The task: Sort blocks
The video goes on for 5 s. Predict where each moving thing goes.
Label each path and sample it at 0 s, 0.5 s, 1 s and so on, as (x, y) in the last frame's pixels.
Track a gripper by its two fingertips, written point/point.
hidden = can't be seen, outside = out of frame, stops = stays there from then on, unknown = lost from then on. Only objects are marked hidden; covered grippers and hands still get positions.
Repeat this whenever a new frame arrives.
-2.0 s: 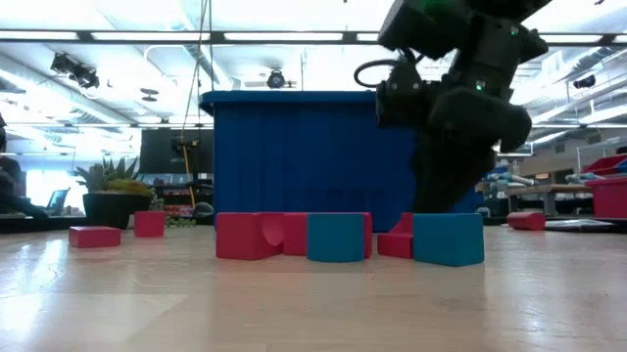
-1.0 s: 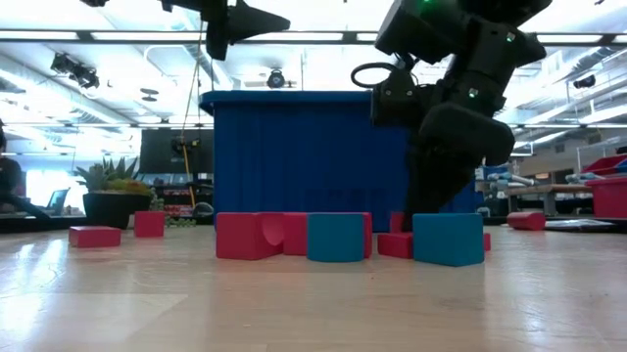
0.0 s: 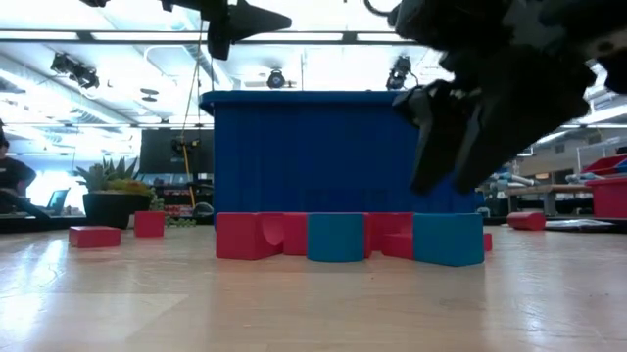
blue half-cylinder block: (448, 239) (464, 239) (468, 239) (468, 239) (466, 239) hidden hidden hidden hidden hidden hidden
left gripper: (291, 21)/(291, 24) (291, 19)/(291, 23) (291, 19)/(291, 22) (291, 19)/(291, 22) (291, 17)/(291, 21) (292, 11)/(292, 14) (292, 8)/(292, 12) stops
right gripper: (417, 193)/(460, 192) (425, 214)/(472, 219) (443, 210)/(480, 201) (446, 230)/(476, 226) (457, 249)/(473, 262) outside (319, 57)/(329, 66) (324, 34)/(337, 49) (328, 11)/(344, 31) outside outside

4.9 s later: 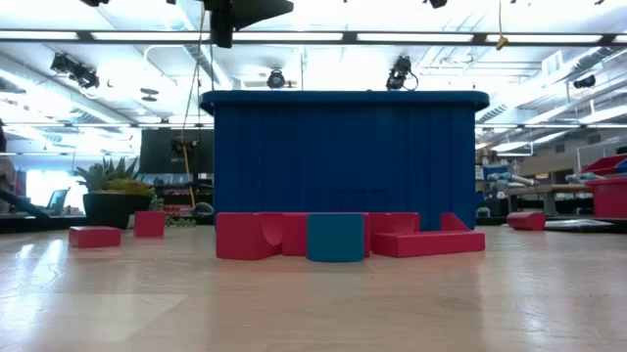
blue half-cylinder block: (335, 238) (335, 238) (335, 238) (334, 238) (329, 238) (323, 238) (316, 241) (306, 250) (304, 251) (306, 252) (318, 159)
right gripper: outside outside outside (358, 86)/(367, 93) (343, 131)/(351, 139) (327, 176)/(335, 184) (310, 194)/(319, 205) (292, 169)/(303, 190) (282, 207)/(306, 219) (303, 243)/(294, 252) (318, 157)/(304, 164)

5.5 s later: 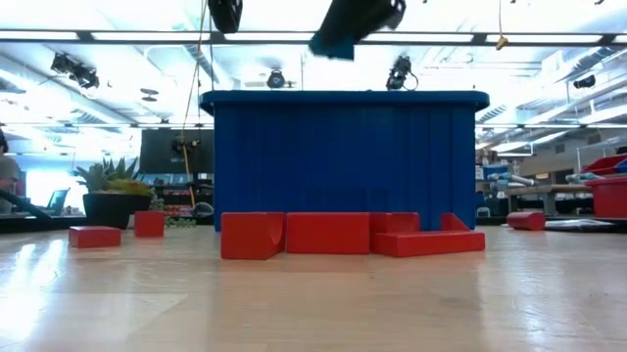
red triangular block: (455, 226) (455, 226) (455, 226) (455, 226) (455, 226) (455, 226) (450, 226) (449, 226) (450, 226) (439, 196) (390, 75)
left gripper: outside outside (280, 0)/(280, 2) (279, 3)/(279, 7) (279, 5)/(279, 9) (279, 5)/(279, 9) (279, 3)/(279, 7) (278, 3)/(278, 6) (280, 7)/(280, 11) (280, 10)/(280, 13) (277, 17)/(277, 21)
right gripper: (330, 41)/(322, 46) (324, 42)/(332, 46) (305, 76)/(320, 84) (353, 45)/(361, 66) (411, 87)/(416, 105) (454, 169)/(461, 176) (446, 207)/(456, 214) (446, 216)/(455, 224) (441, 232)/(452, 237) (425, 198)/(435, 205) (376, 63)/(395, 76)

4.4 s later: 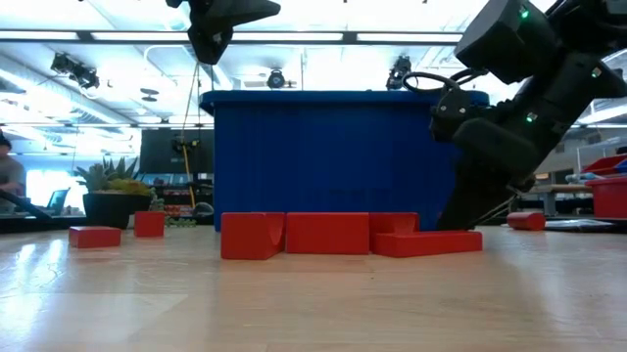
red triangular block: (451, 226) (390, 75) hidden hidden hidden hidden hidden hidden hidden hidden hidden
left gripper: (280, 8)/(280, 12) (277, 17)/(277, 21) (277, 19)/(277, 23) (275, 18)/(275, 22) (275, 18)/(275, 22) (274, 15)/(274, 19) (273, 13)/(273, 17) (275, 15)/(275, 19) (277, 24)/(277, 28) (285, 20)/(285, 23) (292, 2)/(292, 5)
right gripper: (437, 231)/(446, 237) (375, 65)/(394, 78) (380, 55)/(398, 69) (411, 21)/(423, 28) outside outside outside outside outside (452, 25)/(465, 37) (397, 35)/(414, 52)

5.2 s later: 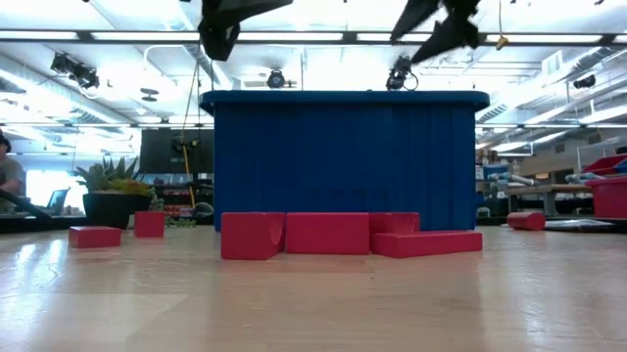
small red block: hidden hidden hidden hidden hidden (425, 10) (399, 46) hidden hidden hidden hidden
right gripper: (392, 40)/(411, 63) (446, 0)/(461, 5) outside outside outside (417, 9)/(435, 14) (389, 53)/(401, 60) (387, 90)/(401, 94) (385, 122)/(405, 127) (384, 154)/(408, 159) (382, 193)/(409, 199)

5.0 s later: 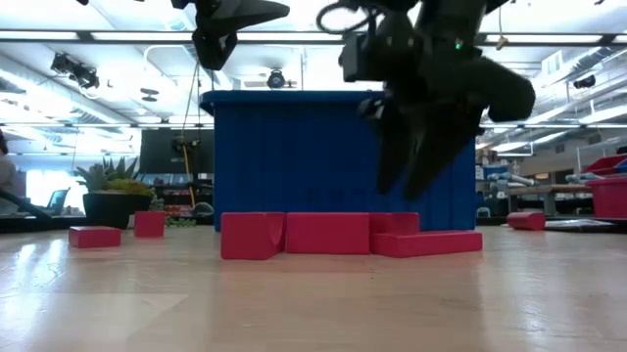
red arch block: (386, 231) (386, 231) (382, 229) (392, 124) (401, 47) (401, 75) hidden hidden hidden hidden hidden
right gripper: (382, 193)/(409, 199) (389, 230)/(417, 240) (394, 233)/(416, 241) (396, 128)/(413, 137) (398, 51)/(410, 60) (395, 75)/(407, 85) (388, 52)/(403, 70) (395, 23)/(431, 36) (408, 82)/(413, 101) (419, 236)/(452, 242) (423, 244)/(441, 252)

